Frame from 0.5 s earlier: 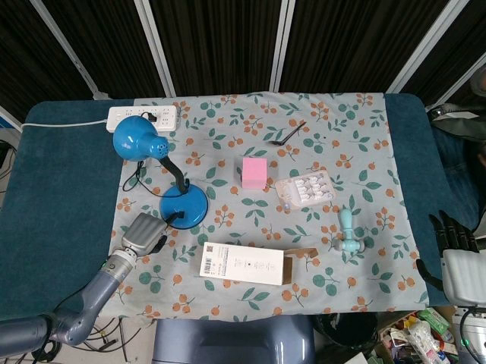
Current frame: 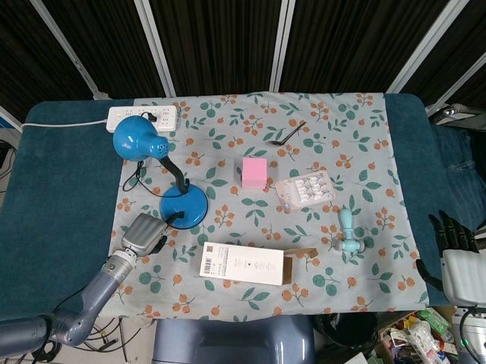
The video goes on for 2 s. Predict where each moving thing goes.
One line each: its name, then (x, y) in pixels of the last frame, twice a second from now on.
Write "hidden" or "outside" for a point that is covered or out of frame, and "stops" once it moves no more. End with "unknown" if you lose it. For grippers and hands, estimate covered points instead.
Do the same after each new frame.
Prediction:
robot's left hand: (165, 237) (165, 237) (165, 238) (164, 243) (172, 226)

